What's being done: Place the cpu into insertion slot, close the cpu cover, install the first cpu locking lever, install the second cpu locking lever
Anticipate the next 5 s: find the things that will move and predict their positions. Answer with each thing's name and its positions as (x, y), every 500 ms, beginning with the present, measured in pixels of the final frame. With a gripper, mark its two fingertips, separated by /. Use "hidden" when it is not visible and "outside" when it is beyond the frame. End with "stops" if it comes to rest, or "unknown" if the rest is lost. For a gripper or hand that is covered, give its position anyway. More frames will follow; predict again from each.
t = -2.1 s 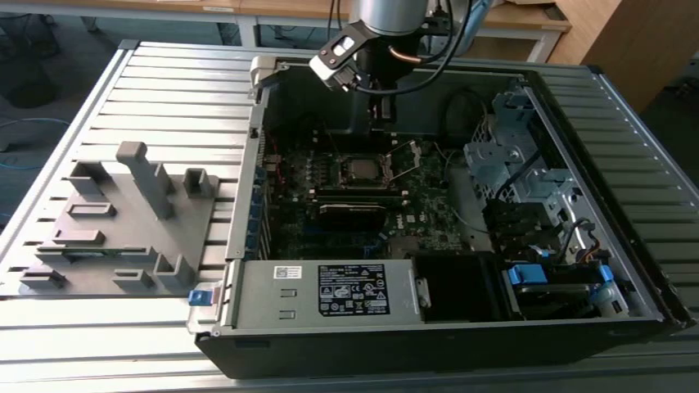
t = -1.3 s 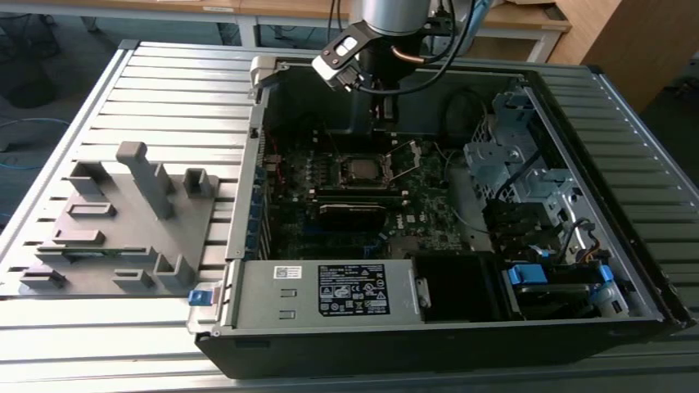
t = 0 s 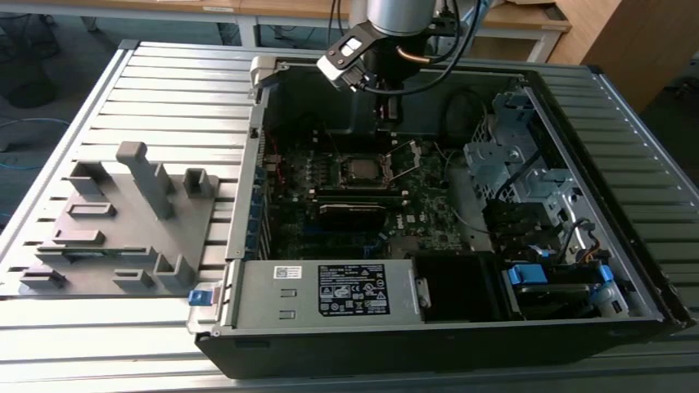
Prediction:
gripper: (382, 140)/(382, 140) (382, 140)/(382, 140) (383, 140)/(383, 140) (386, 140)/(386, 140) (388, 140)/(388, 140) (388, 140)/(388, 140) (389, 140)/(389, 140) (390, 140)/(390, 140) (390, 140)/(390, 140) (391, 140)/(391, 140) (396, 140)/(396, 140)

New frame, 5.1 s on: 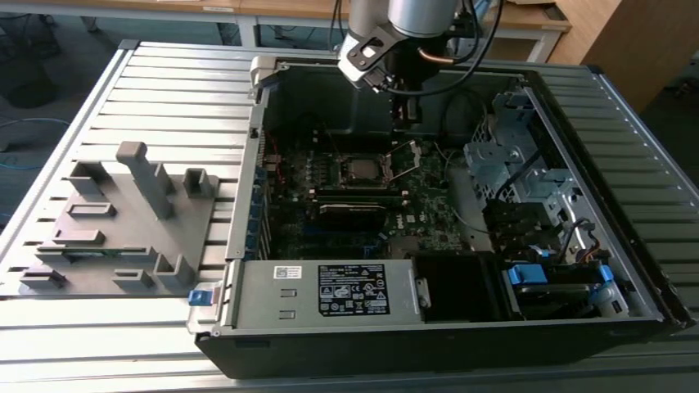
gripper: (397, 140)/(397, 140) (404, 140)/(404, 140) (410, 140)/(410, 140) (415, 140)/(415, 140) (418, 141)/(418, 140) (418, 141)/(418, 140) (419, 141)/(419, 141) (421, 142)/(421, 142) (427, 142)/(427, 142) (430, 144)/(430, 144) (431, 147)/(430, 147)

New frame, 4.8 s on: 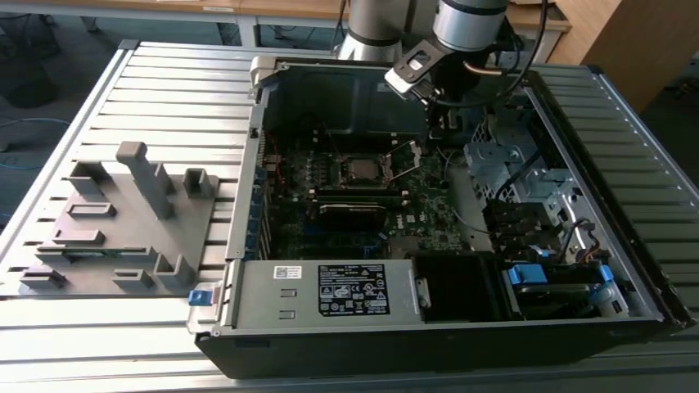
metal CPU socket cover: (403, 159) (403, 159) (403, 159) (403, 159) (403, 159) (402, 159) (402, 158) (400, 157) (396, 155) (393, 154) (389, 154)
gripper: (430, 146)/(430, 146) (431, 148)/(431, 148) (431, 150)/(431, 150) (430, 152)/(430, 152) (430, 153)/(430, 153) (430, 154)/(429, 154) (427, 154)/(427, 154) (421, 153)/(421, 153) (413, 153)/(413, 153) (405, 153)/(405, 153) (399, 153)/(399, 152)

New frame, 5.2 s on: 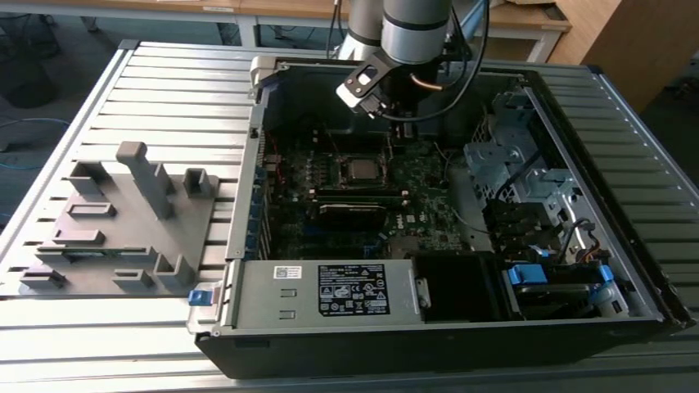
metal CPU socket cover: (388, 154) (381, 158) (374, 163) (368, 168) stops
gripper: (398, 153)/(398, 152) (394, 153)/(394, 153) (391, 153)/(391, 153) (390, 153)/(390, 153) (384, 154)/(384, 153) (384, 154)/(384, 154) (379, 155)/(379, 155) stops

